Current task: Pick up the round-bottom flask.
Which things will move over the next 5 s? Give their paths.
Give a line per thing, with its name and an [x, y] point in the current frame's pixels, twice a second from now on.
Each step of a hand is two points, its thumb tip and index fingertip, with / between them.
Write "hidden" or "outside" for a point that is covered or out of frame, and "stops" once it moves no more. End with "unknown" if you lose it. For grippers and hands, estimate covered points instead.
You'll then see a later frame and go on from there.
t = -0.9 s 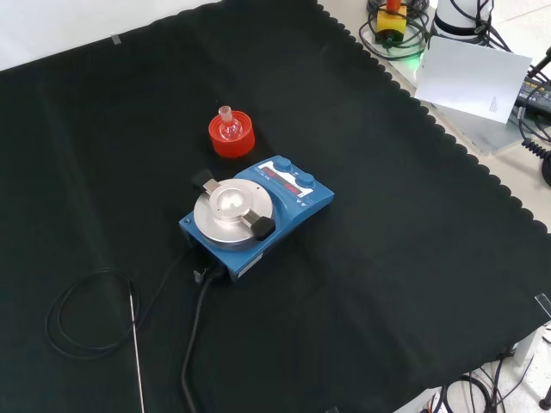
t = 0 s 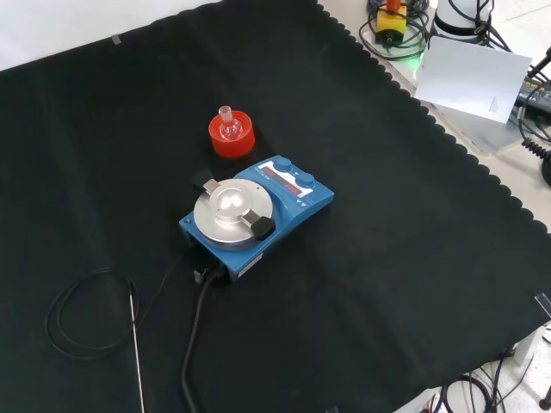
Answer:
five-fingered robot hand: outside outside outside [235, 44]/[196, 42] [238, 61]/[191, 58] [243, 91]/[198, 88] [239, 102]/[196, 98] [245, 112]/[201, 108] [247, 113]/[201, 109] [246, 118]/[201, 112] [244, 120]/[204, 115]

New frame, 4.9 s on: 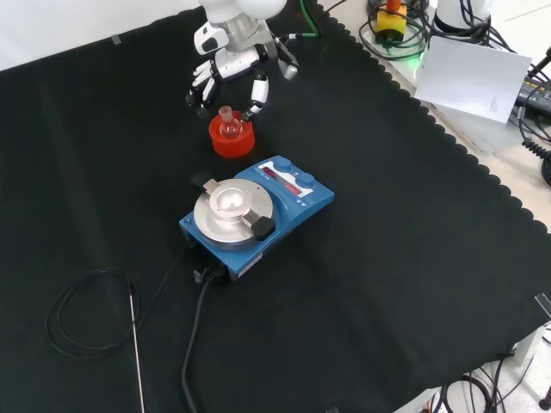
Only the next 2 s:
five-fingered robot hand: [244, 120]/[202, 114] [242, 120]/[208, 115] [240, 119]/[209, 114] [238, 118]/[210, 112] [238, 117]/[212, 108]

